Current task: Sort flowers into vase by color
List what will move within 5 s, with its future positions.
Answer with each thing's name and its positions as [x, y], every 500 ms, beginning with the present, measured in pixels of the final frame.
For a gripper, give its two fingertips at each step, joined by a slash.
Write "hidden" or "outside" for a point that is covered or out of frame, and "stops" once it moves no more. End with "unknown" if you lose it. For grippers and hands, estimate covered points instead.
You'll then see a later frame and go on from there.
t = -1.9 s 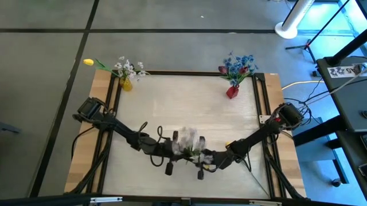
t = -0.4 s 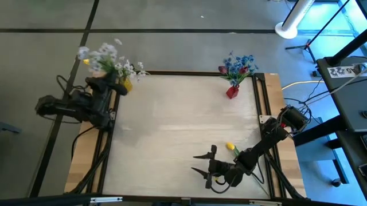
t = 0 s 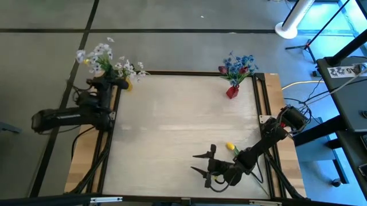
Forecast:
white flower sprig: [101, 61] [100, 61] [104, 60] [111, 62] [116, 63] stops
robot's left gripper: [111, 66]/[111, 66] [109, 66]/[110, 66] [112, 65]/[113, 65] [114, 68]/[115, 68] [117, 71]/[122, 71] [119, 79]/[123, 79] [127, 89]/[130, 90] [135, 111]/[135, 112] [139, 130]/[138, 131] [149, 144]/[147, 146] [154, 145]/[153, 147]
robot's right gripper: [191, 166]/[193, 157] [191, 165]/[193, 156] [188, 162]/[190, 153] [188, 162]/[190, 153] [188, 165]/[189, 155] [188, 165]/[189, 155] [189, 164]/[191, 155] [193, 164]/[195, 155] [207, 165]/[210, 157] [230, 158]/[235, 151] [234, 157]/[239, 153]

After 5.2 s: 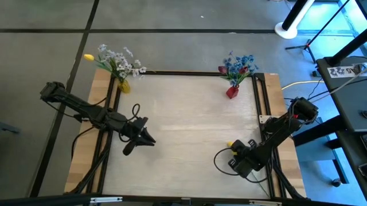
yellow tulip: [244, 163] [222, 158] [200, 152] [183, 148] [181, 150] [184, 152] [183, 153] [182, 152] [181, 151] [180, 150] [171, 142]
robot's left gripper: [155, 142]/[154, 145] [160, 134]/[159, 136] [176, 142]/[175, 145] [183, 148]/[183, 151] [183, 147]/[183, 150] [187, 147]/[186, 150] [188, 149]/[185, 157] [190, 145]/[189, 152] [191, 148]/[191, 151] [191, 149]/[191, 150] [189, 145]/[189, 145]
robot's right gripper: [236, 154]/[238, 153] [219, 149]/[219, 148] [200, 148]/[200, 147] [183, 150]/[183, 149] [180, 150]/[180, 149] [181, 150]/[181, 150] [182, 149]/[182, 149] [181, 150]/[181, 149] [181, 151]/[181, 150] [182, 151]/[182, 150] [182, 156]/[183, 149]

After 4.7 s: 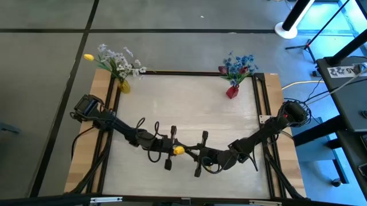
yellow tulip: [179, 150] [166, 137] [153, 123] [136, 103] [117, 78] [114, 72] [113, 72] [117, 73] [118, 75] stops
robot's left gripper: [191, 148]/[191, 148] [184, 143]/[184, 143] [162, 122]/[162, 122] [134, 88]/[134, 88] [116, 68]/[116, 68] [114, 68]/[115, 69] [114, 69]/[115, 69] [119, 72]/[119, 72] [117, 72]/[119, 72] [116, 74]/[122, 74] [124, 83]/[129, 85]
robot's right gripper: [182, 150]/[182, 150] [185, 166]/[187, 153] [201, 181]/[204, 165] [199, 174]/[203, 160] [195, 170]/[198, 157] [195, 171]/[198, 158] stops

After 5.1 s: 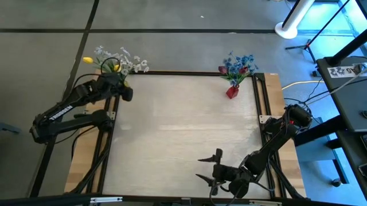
robot's left gripper: [125, 86]/[130, 88] [135, 104]/[138, 107] [151, 124]/[149, 129] [151, 124]/[149, 129] [151, 124]/[149, 129] [151, 123]/[150, 128] [151, 120]/[150, 126] [151, 120]/[150, 126] [151, 118]/[150, 125] [151, 118]/[150, 125] [144, 119]/[142, 126]
robot's right gripper: [196, 173]/[198, 160] [196, 173]/[198, 160] [185, 158]/[188, 146] [174, 132]/[175, 120] [198, 124]/[199, 111] [212, 124]/[213, 112] [215, 134]/[212, 122] [224, 123]/[223, 113] [229, 123]/[228, 113] stops

